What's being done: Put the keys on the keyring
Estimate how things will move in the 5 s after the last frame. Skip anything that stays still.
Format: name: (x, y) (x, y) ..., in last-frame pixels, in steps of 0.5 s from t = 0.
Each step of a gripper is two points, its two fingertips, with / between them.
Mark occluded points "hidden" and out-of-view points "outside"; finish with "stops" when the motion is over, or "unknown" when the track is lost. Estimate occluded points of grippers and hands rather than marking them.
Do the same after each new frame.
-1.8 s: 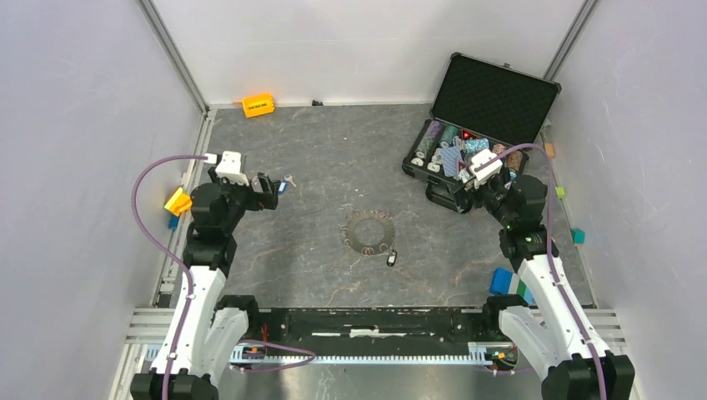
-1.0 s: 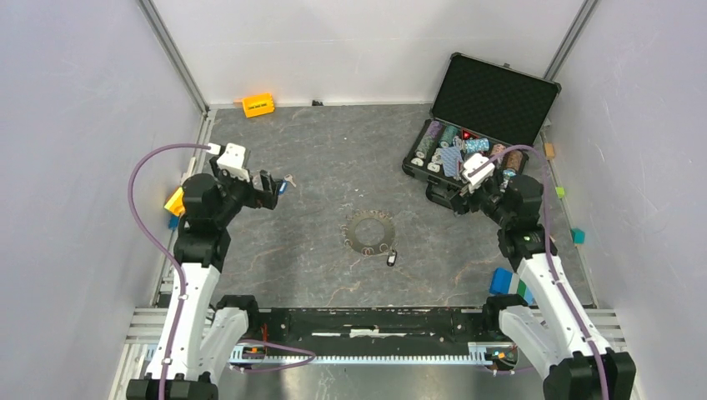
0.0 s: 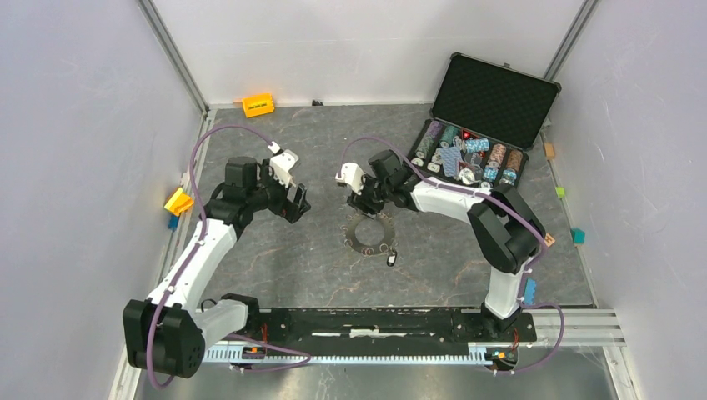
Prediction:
robot's left gripper: (287, 189)/(309, 205) (284, 190)/(306, 205) (283, 190)/(305, 205) (283, 190)/(305, 205) (283, 190)/(305, 205) (285, 190)/(307, 206) (329, 194)/(337, 213) (353, 194)/(353, 207) (352, 207)/(352, 213) stops
robot's right gripper: (358, 211)/(363, 196) (355, 212)/(358, 200) (363, 212)/(366, 202) (371, 211)/(373, 201) (371, 212)/(373, 203) (373, 205)/(373, 205) (362, 191)/(362, 191) (358, 206)/(358, 206) stops

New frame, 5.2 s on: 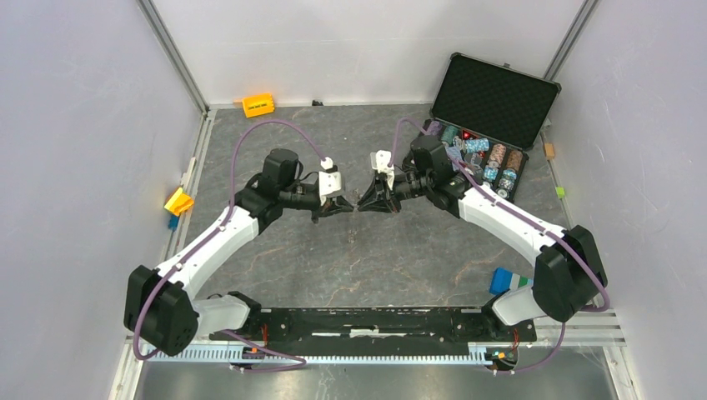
robot's left gripper: (353, 209)/(353, 209) (349, 209)/(349, 209) (350, 214)/(350, 214) (351, 214)/(351, 214) (346, 201)/(347, 208) (347, 194)/(348, 206) (350, 199)/(350, 203) stops

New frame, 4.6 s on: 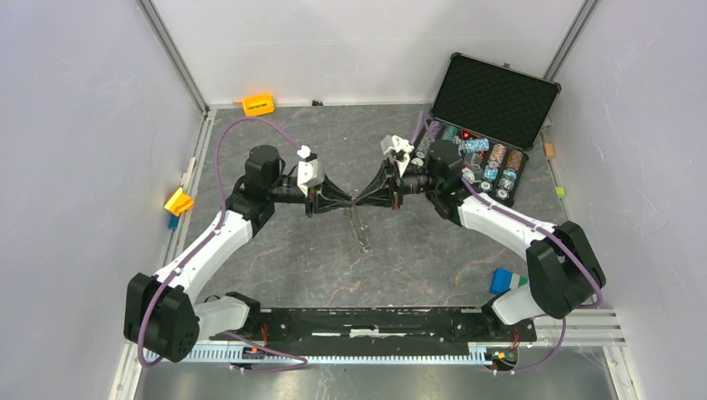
robot's left gripper: (352, 199)/(352, 203) (353, 200)/(353, 200) (351, 201)/(351, 201) (347, 207)/(347, 207) (346, 212)/(346, 212) (348, 214)/(348, 214) (349, 214)/(349, 214) (346, 212)/(346, 213) (347, 209)/(348, 219) (352, 212)/(352, 219) (355, 210)/(355, 211)
robot's right gripper: (355, 201)/(355, 201) (354, 200)/(354, 200) (356, 203)/(355, 199) (357, 209)/(356, 197) (352, 212)/(352, 203) (350, 213)/(349, 207) (349, 213)/(349, 211) (349, 213)/(349, 213) (348, 214)/(348, 214) (352, 208)/(352, 208) (353, 206)/(353, 206)

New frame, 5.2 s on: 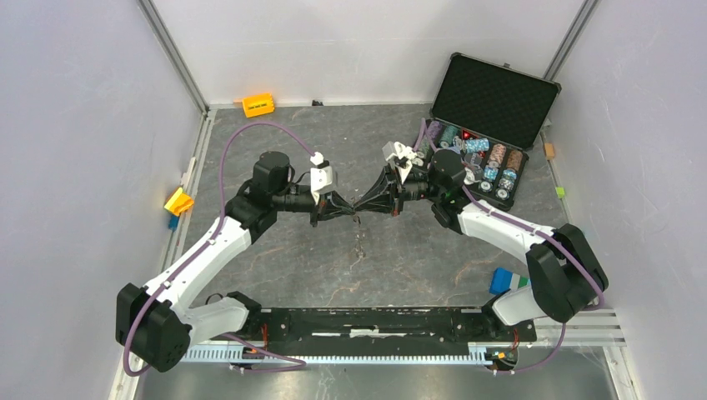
large metal keyring disc: (357, 234) (347, 229) (336, 229) (327, 235) (326, 238) (325, 242) (325, 243) (327, 240) stops
key with blue tag: hidden hidden (286, 185) (286, 185) (286, 186) (286, 187) (296, 191) (324, 202) (352, 212) (366, 217) (367, 217)
robot's left gripper: (355, 211)/(355, 211) (344, 204)/(344, 204) (338, 211)/(338, 211) (321, 225)/(321, 225) (322, 229)/(322, 229) (323, 230)/(323, 230) (323, 230)/(323, 230) (323, 231)/(323, 231) (324, 222)/(324, 222) stops
robot's right gripper: (353, 206)/(353, 206) (359, 215)/(358, 200) (355, 205)/(356, 189) (329, 169)/(333, 156) (290, 180)/(295, 170) (276, 183)/(282, 174) (276, 187)/(282, 180) (293, 193)/(296, 188) (351, 210)/(353, 206) (361, 203)/(364, 198) (362, 217)/(364, 202)

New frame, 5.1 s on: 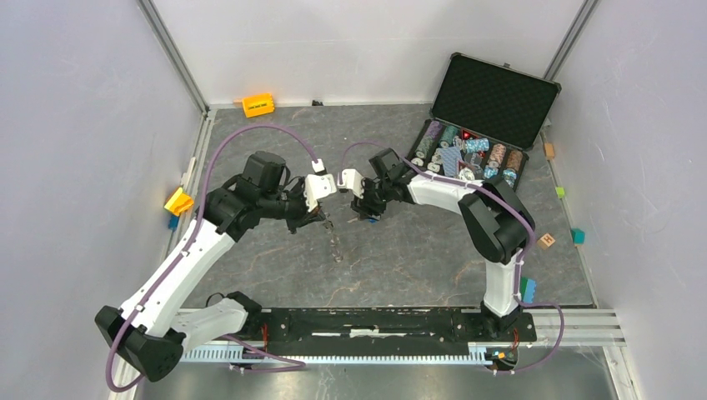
key with blue tag: (368, 217) (365, 214) (385, 214) (380, 224) (380, 223) (380, 223) (381, 223) (380, 221) (382, 222) (388, 228) (389, 229)
robot's right gripper: (361, 217)/(363, 202) (363, 212)/(363, 210) (381, 207)/(381, 207) (374, 219)/(377, 206) (374, 216)/(376, 207) (375, 217)/(376, 210) (375, 217)/(376, 212) (375, 215)/(375, 215) (376, 209)/(376, 209) (385, 218)/(385, 218) (386, 220)/(386, 220)

